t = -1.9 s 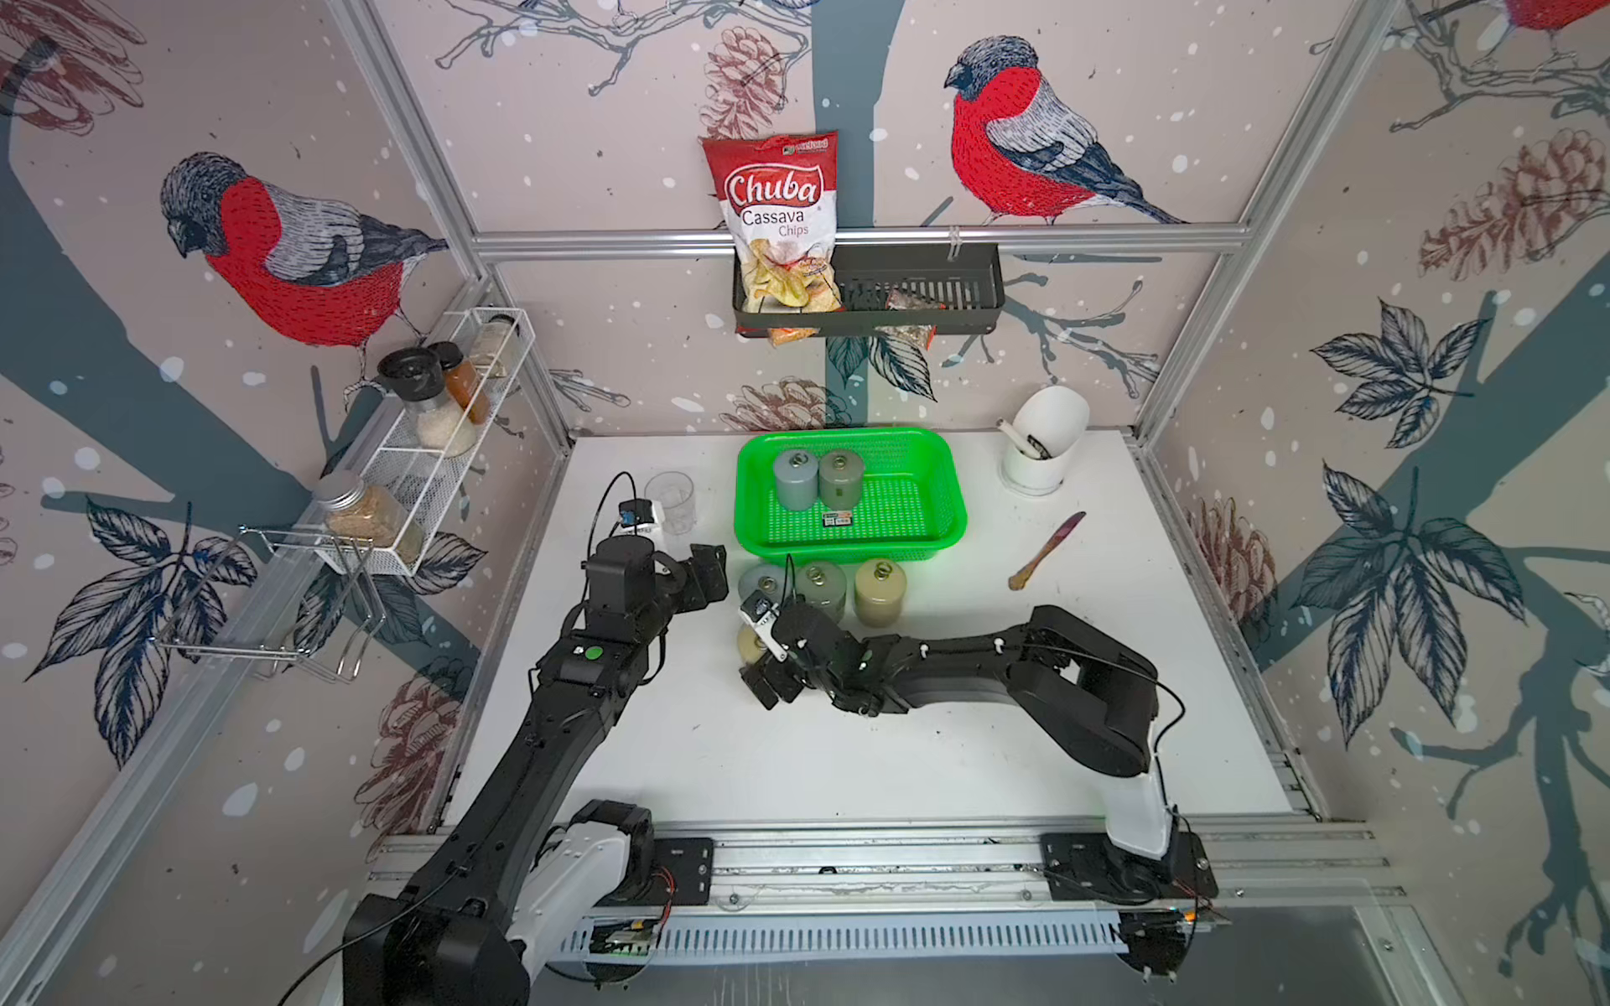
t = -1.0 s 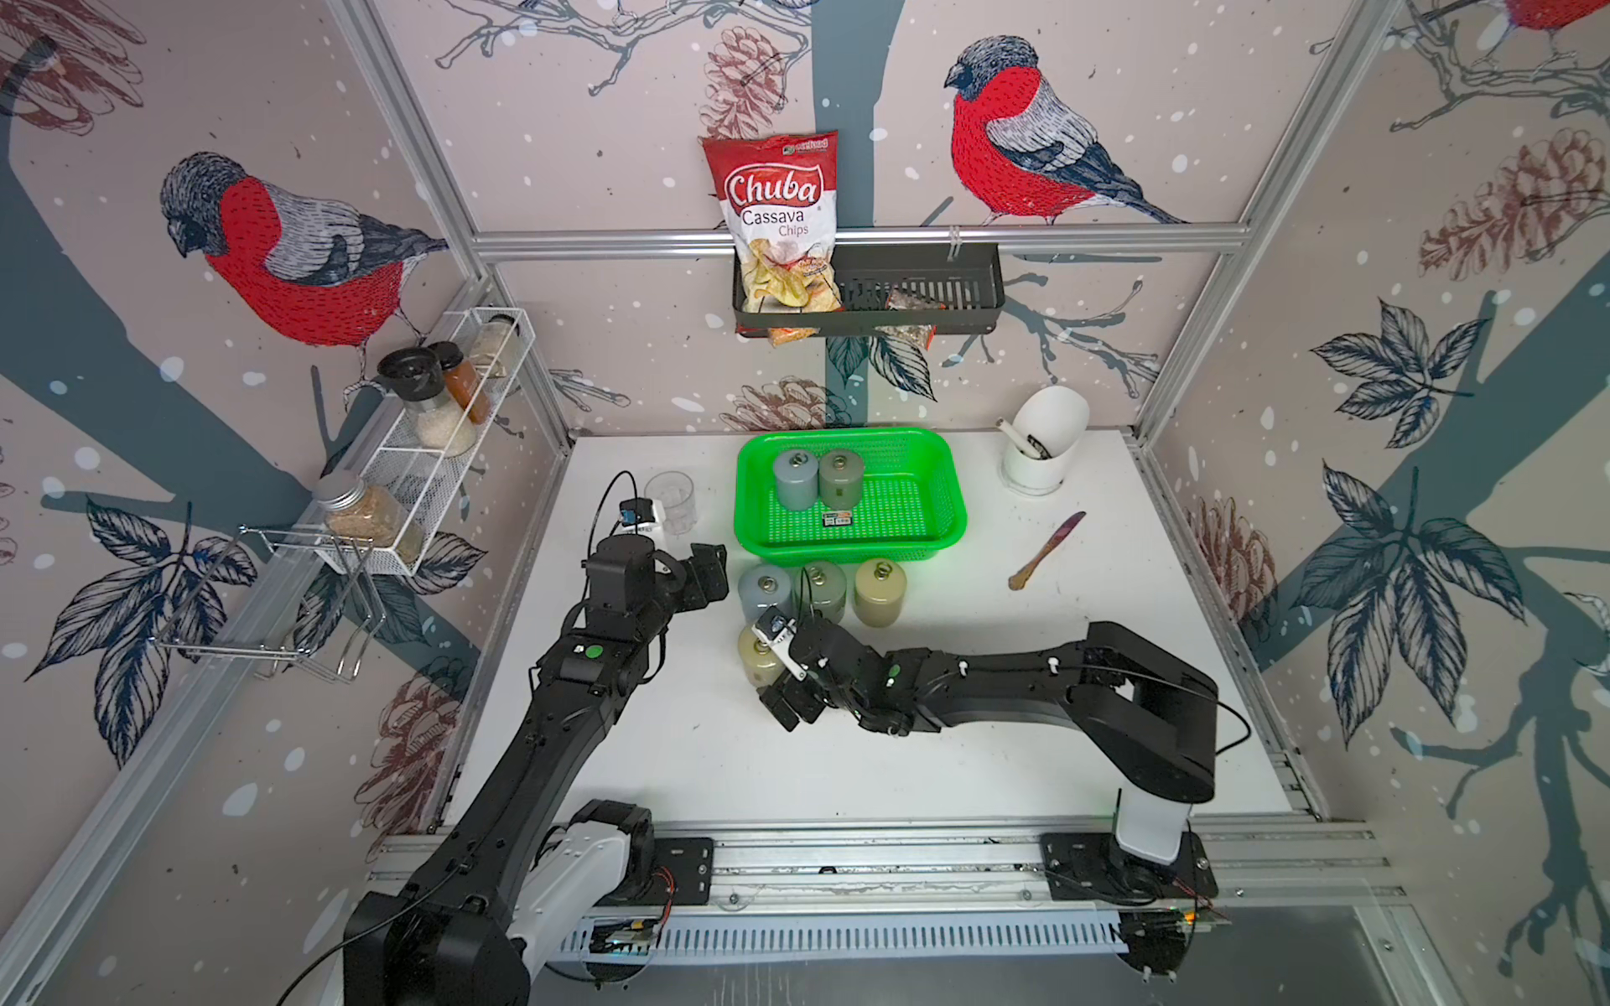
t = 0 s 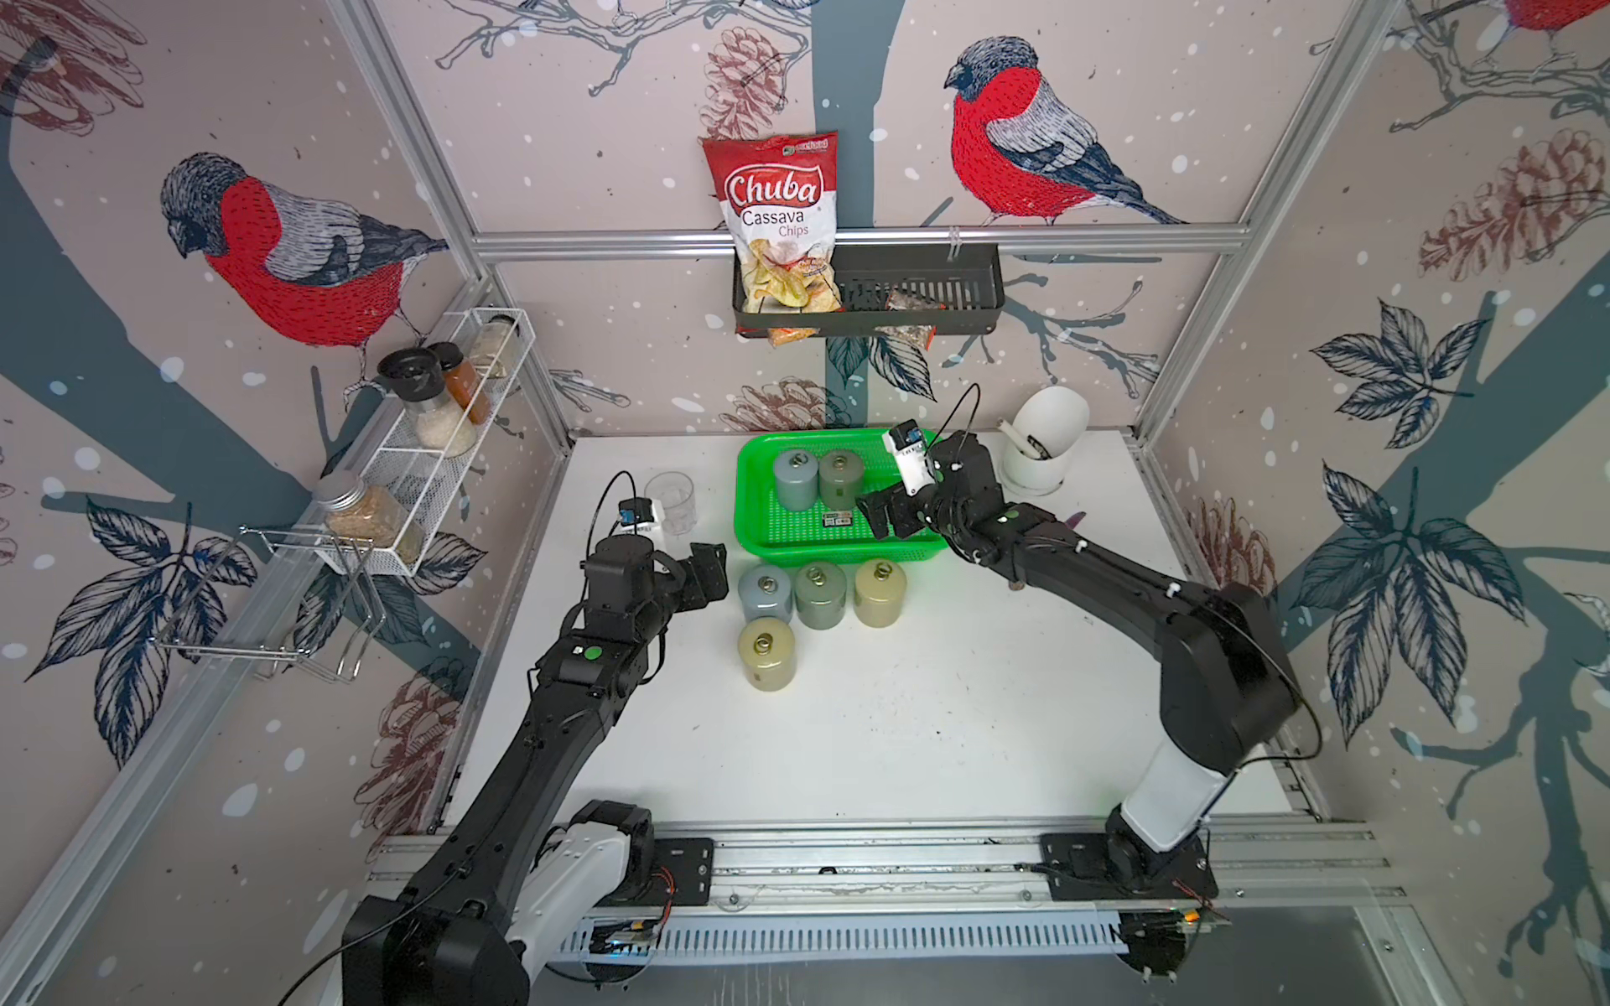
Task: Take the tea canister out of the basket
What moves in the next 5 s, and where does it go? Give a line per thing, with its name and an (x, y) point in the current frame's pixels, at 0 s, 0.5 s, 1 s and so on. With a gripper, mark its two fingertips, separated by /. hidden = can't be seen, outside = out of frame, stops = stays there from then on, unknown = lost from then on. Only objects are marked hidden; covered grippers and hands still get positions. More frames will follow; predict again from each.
green tea canister: (840, 478) (840, 478) (840, 478) (840, 478) (841, 479) (843, 480) (848, 475) (850, 509) (846, 558) (839, 600) (833, 635)
robot's right gripper: (856, 502)/(906, 477) (848, 497)/(889, 472) (833, 495)/(871, 470) (820, 492)/(856, 466) (817, 490)/(848, 465) (822, 495)/(851, 471) (835, 488)/(868, 460) (830, 511)/(867, 471) (819, 627)/(852, 579) (816, 660)/(849, 617) (813, 665)/(847, 625)

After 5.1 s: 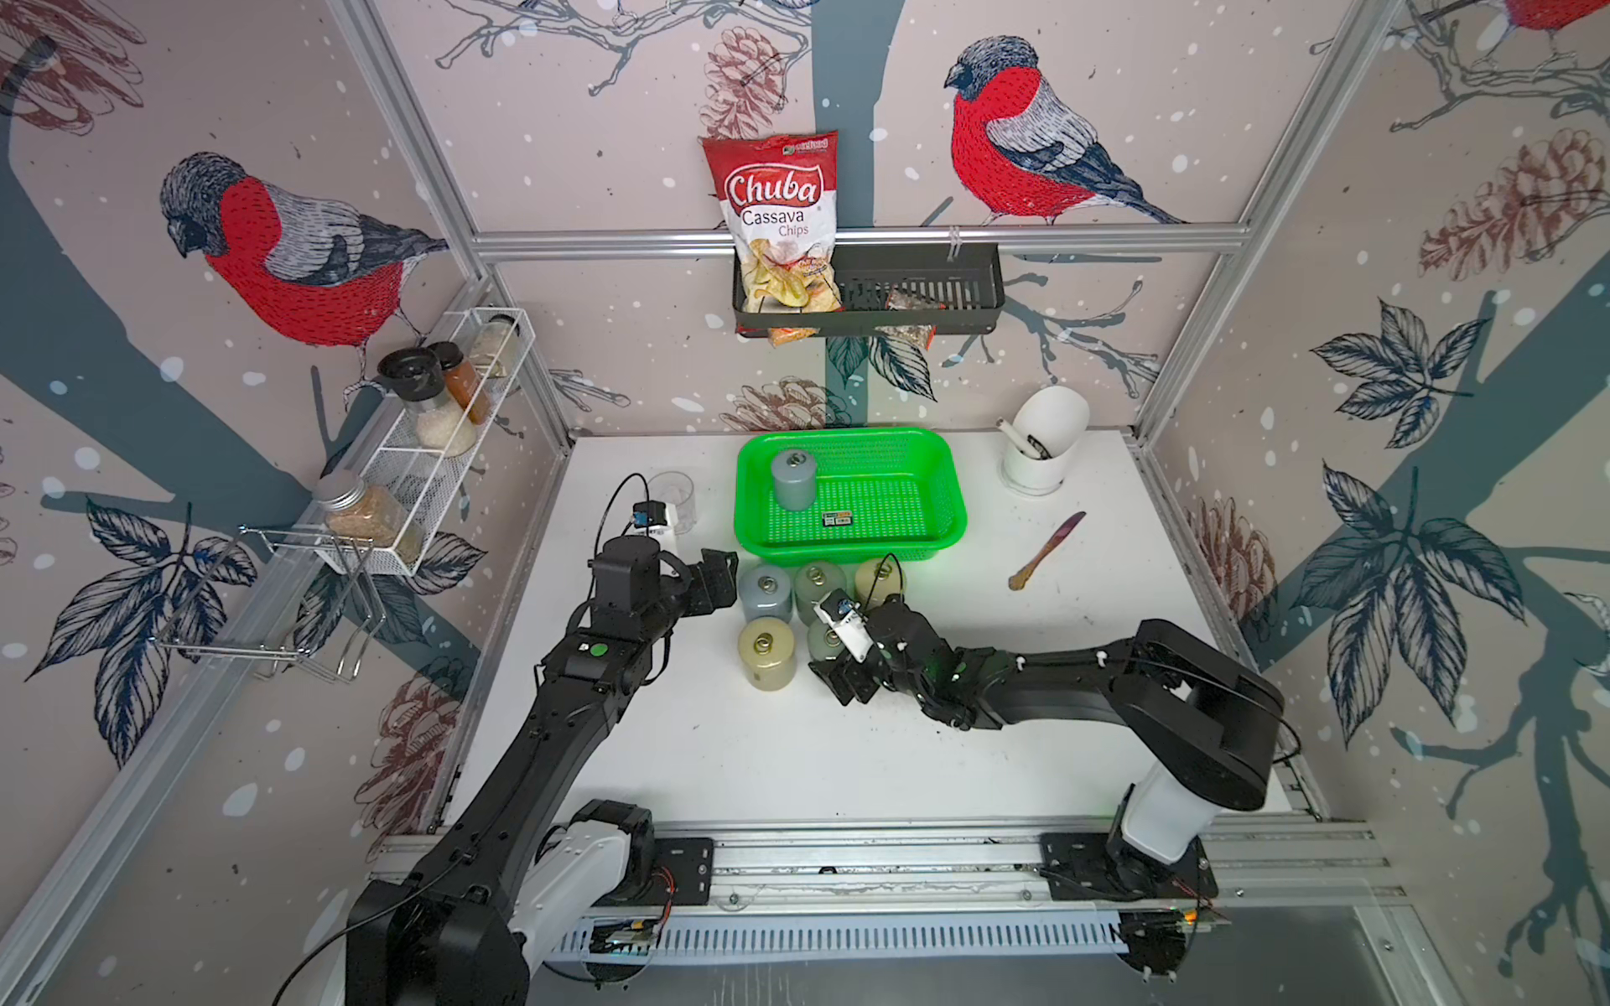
robot's right gripper: (813, 665)/(847, 625) (810, 664)/(845, 625) (807, 661)/(842, 623) (805, 661)/(842, 622) (802, 663)/(842, 619) (807, 665)/(849, 620) (818, 660)/(861, 612) (825, 518)/(877, 485) (797, 482)/(838, 451) (782, 489)/(821, 462) (774, 488)/(812, 463)

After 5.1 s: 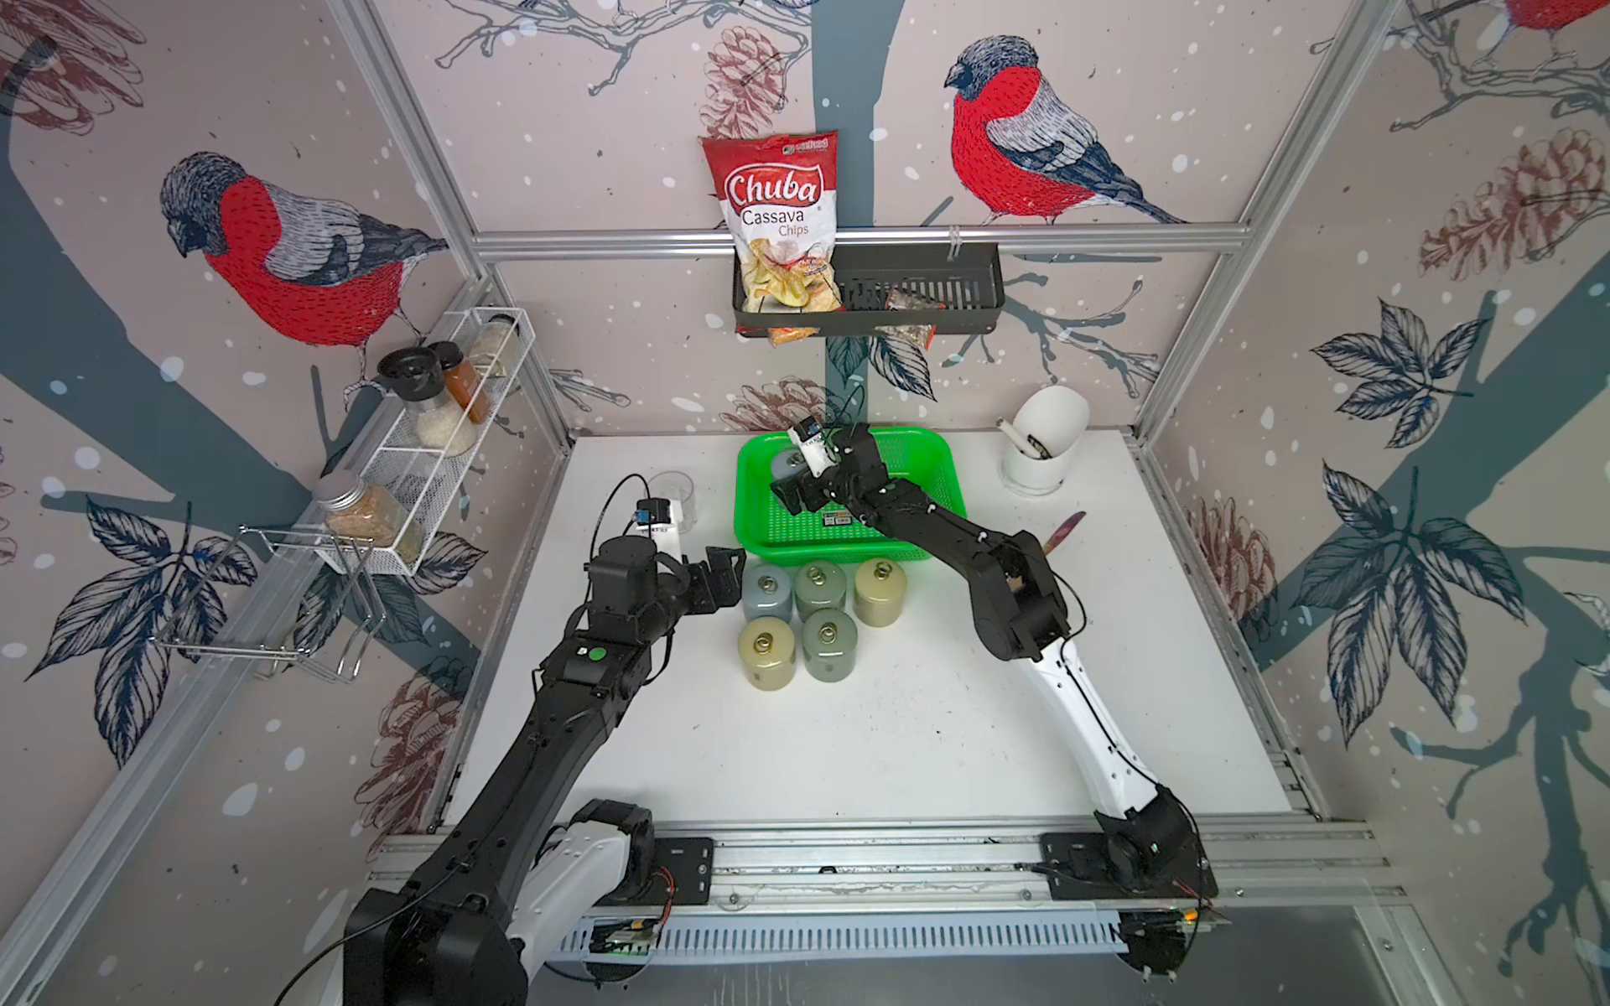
blue-grey tea canister: (792, 478) (792, 478) (792, 478) (798, 482) (814, 478) (851, 505) (892, 564) (907, 627) (899, 632) (893, 634) (883, 634)
robot's right gripper: (771, 487)/(808, 461) (769, 487)/(806, 462) (770, 478)/(800, 458) (775, 483)/(807, 462) (791, 496)/(824, 472) (826, 450)/(869, 417) (868, 583)/(909, 541) (883, 639)/(924, 605) (877, 641)/(918, 612) (870, 641)/(911, 615) (860, 640)/(901, 613)

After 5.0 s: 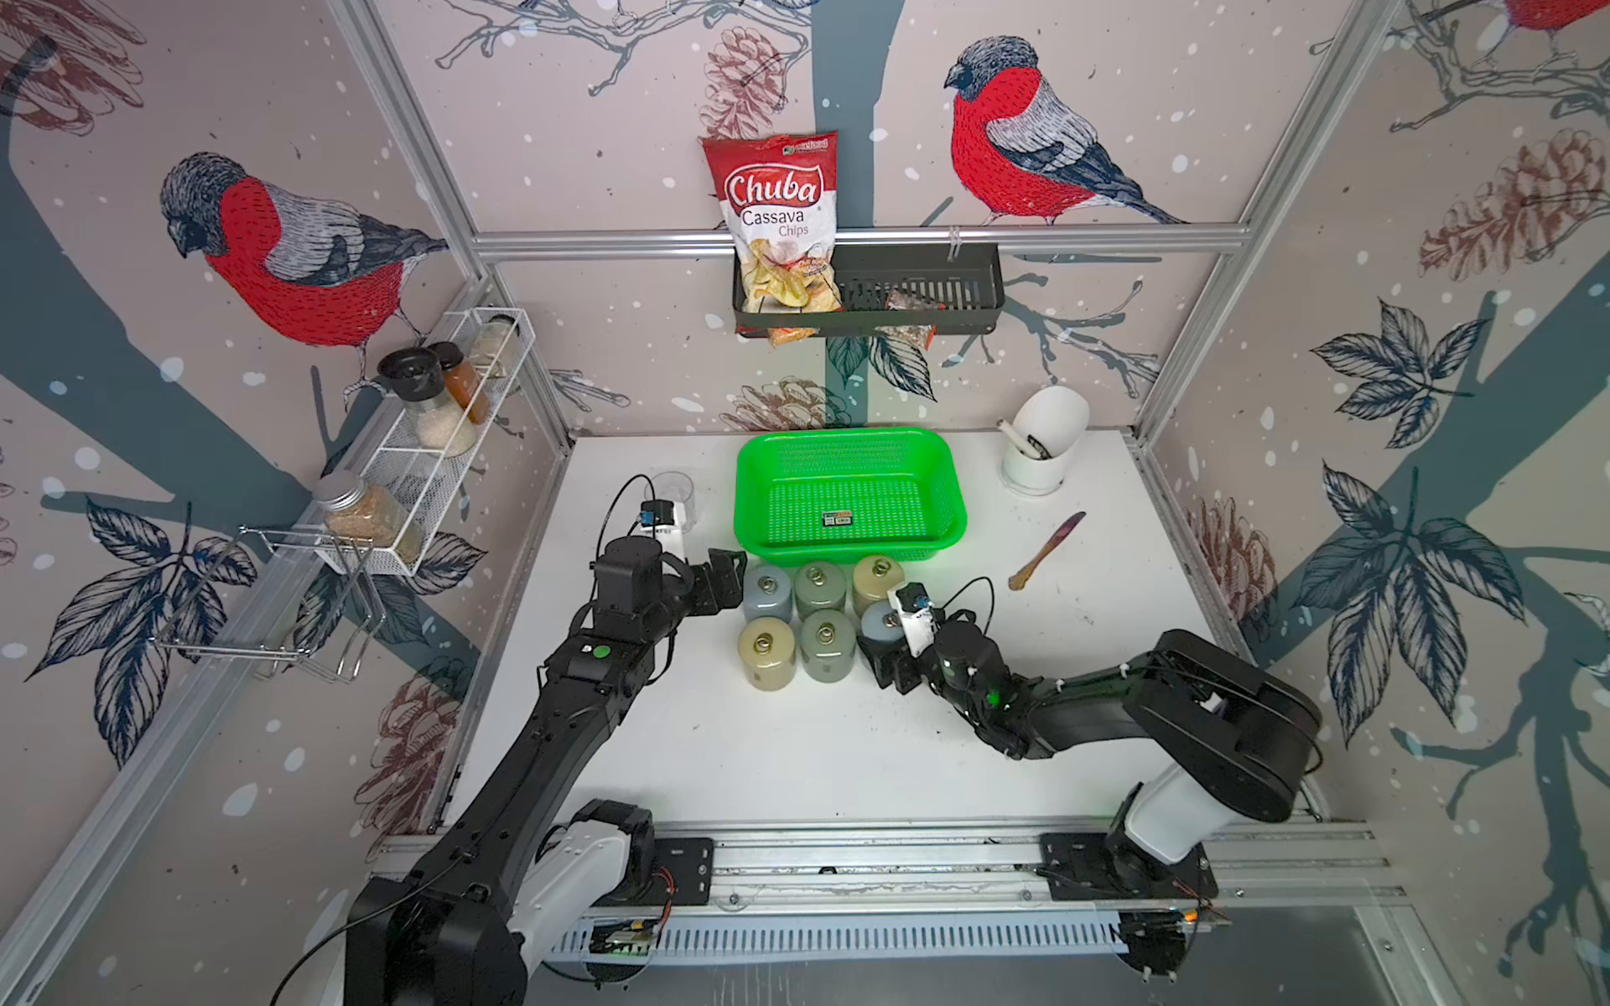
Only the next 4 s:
robot's left gripper: (689, 561)/(745, 556) (688, 560)/(744, 556) (688, 560)/(744, 556) (685, 560)/(741, 555) (651, 576)/(711, 566) (616, 587)/(679, 576) (614, 578)/(675, 570) (624, 569)/(683, 563) (625, 567)/(685, 562)
robot's right gripper: (860, 640)/(901, 613) (856, 641)/(898, 615) (856, 640)/(906, 611) (855, 628)/(906, 598) (929, 566)/(986, 547) (1127, 550)/(1188, 585) (1117, 563)/(1175, 597) (1089, 562)/(1151, 586) (1089, 557)/(1152, 580)

